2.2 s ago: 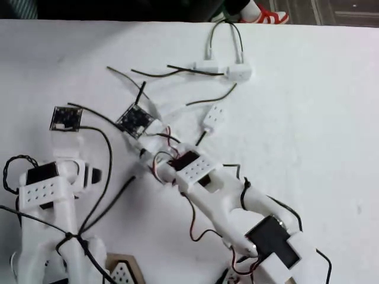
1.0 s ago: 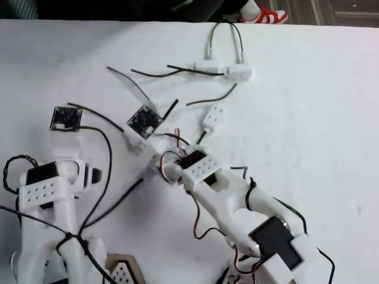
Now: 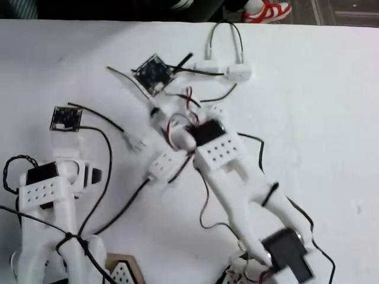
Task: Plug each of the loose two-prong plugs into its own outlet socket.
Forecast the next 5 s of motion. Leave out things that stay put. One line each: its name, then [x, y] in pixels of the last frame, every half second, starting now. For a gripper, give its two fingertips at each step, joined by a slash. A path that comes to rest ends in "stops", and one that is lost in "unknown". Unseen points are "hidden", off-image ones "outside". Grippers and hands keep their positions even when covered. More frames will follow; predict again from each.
white outlet socket with black cord: [163, 165] [163, 165] [161, 165] [160, 166] [160, 166] [160, 166] [160, 166] [160, 166] [152, 173] [147, 174] [151, 160]
white two-prong plug with black cord: [164, 115] [163, 135] [159, 145] [156, 150] [157, 151] [158, 152] [160, 153] [162, 154] [162, 159] [159, 157] [161, 141]
right gripper: [156, 115]/[167, 108] [157, 139]/[167, 131] [154, 150]/[164, 142] [152, 155]/[161, 146] [152, 156]/[162, 147] [154, 157]/[163, 148] [155, 159]/[165, 149] [157, 160]/[167, 151] [154, 171]/[162, 159] [151, 171]/[158, 159] [153, 153]/[160, 141]

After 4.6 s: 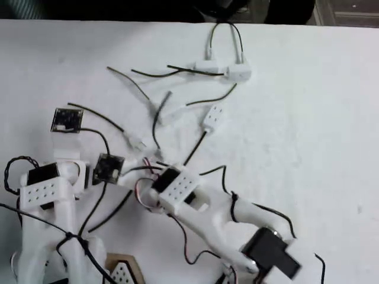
white outlet socket with black cord: [146, 174] [153, 157] [172, 128] [181, 115] [182, 114] stops
white two-prong plug with black cord: [159, 157] [161, 137] [183, 108] [192, 97] [191, 98] [190, 98] hidden [190, 98] stops
white two-prong plug with black cord: [134, 141] hidden [134, 141] [134, 141] [133, 141] [133, 141] [161, 130] [202, 146] [220, 167] [220, 168] [219, 164]
white socket block with attached plug: [168, 109] [168, 109] [166, 104] stops
right gripper: [150, 170]/[157, 158] [154, 149]/[161, 137] [173, 120]/[184, 111] [171, 116]/[183, 108] [154, 129]/[165, 120] [137, 142]/[147, 132] [158, 137]/[168, 127] [199, 154]/[210, 146] [218, 174]/[229, 167] [217, 174]/[229, 167] [215, 170]/[226, 163]

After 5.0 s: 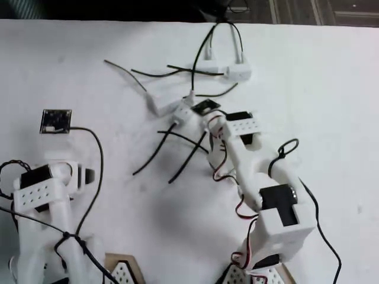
white two-prong plug with black cord: [219, 164] [220, 166] [195, 160] [192, 161] [191, 158] [187, 157] [189, 162] [192, 165] [189, 166] [188, 163] [199, 146]
right gripper: [215, 170]/[226, 163] [217, 172]/[228, 164] [192, 166]/[203, 158] [189, 167]/[200, 158] [188, 164]/[198, 156] [184, 163]/[194, 154] [186, 167]/[197, 159] [189, 171]/[199, 162] [186, 171]/[196, 163] [185, 168]/[195, 160] [195, 153]/[206, 145]

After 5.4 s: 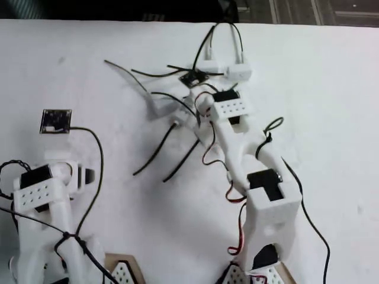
white two-prong plug with black cord: [207, 133] [210, 134] [207, 134] [207, 135] [213, 143] [223, 155] [233, 167] [227, 170] [222, 174] [218, 177] [216, 175]
right gripper: [204, 140]/[215, 133] [206, 141]/[217, 134] [203, 141]/[214, 134] [204, 143]/[215, 135] [210, 151]/[221, 144] [221, 164]/[232, 158] [232, 177]/[243, 172] [227, 179]/[238, 174] [223, 184]/[234, 178] [219, 186]/[230, 180] [216, 184]/[228, 178]

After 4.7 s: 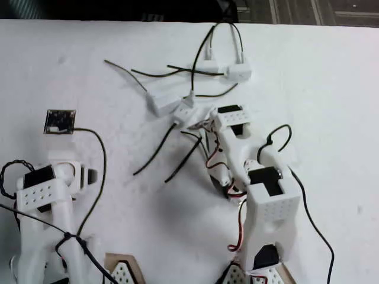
white two-prong plug with black cord: [217, 177] [224, 172] [268, 163] [268, 167] [268, 172] [267, 175] [262, 173] [257, 171] [246, 167] [213, 155] [193, 149]
white outlet socket with black cord: [211, 121] [212, 120] [213, 118] [211, 120] [210, 121] [207, 125] [201, 140] [195, 155] [191, 167] stops
left gripper: [97, 176]/[77, 177] [100, 175]/[80, 176] [115, 169]/[95, 166] [144, 166]/[126, 160] [173, 164]/[157, 154] [192, 164]/[178, 151] [173, 175]/[158, 162] [154, 186]/[139, 173] [137, 194]/[120, 182] [124, 190]/[106, 180] [117, 188]/[98, 179]
right gripper: [217, 186]/[229, 180] [224, 180]/[235, 176] [262, 166]/[275, 166] [262, 169]/[275, 170] [262, 173]/[275, 175] [261, 176]/[274, 178] [256, 175]/[269, 176] [251, 173]/[264, 174] [240, 170]/[253, 169] [207, 157]/[219, 153] [187, 150]/[199, 144]

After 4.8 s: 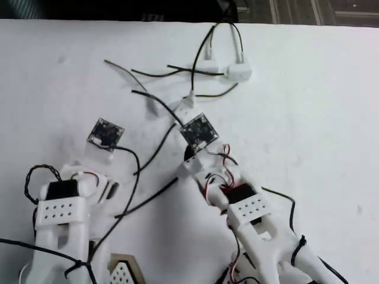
white two-prong plug with black cord: [193, 148] [193, 150] [193, 152] [195, 151] [199, 151] [198, 153] [192, 158] [186, 163] [182, 166] [186, 164] [196, 159]
left gripper: [117, 188]/[98, 179] [117, 188]/[98, 180] [117, 188]/[98, 180] [117, 188]/[98, 180] [117, 188]/[98, 180] [121, 184]/[102, 175] [140, 170]/[119, 161] [158, 157]/[135, 146] [172, 152]/[149, 141] [165, 154]/[143, 147] [135, 150]/[111, 146]
right gripper: [188, 150]/[199, 144] [187, 151]/[198, 145] [186, 152]/[198, 146] [188, 152]/[199, 146] [193, 154]/[204, 148] [192, 156]/[203, 150] [185, 159]/[195, 152] [177, 162]/[188, 154] [173, 164]/[184, 156] [179, 164]/[190, 157] [189, 162]/[201, 156]

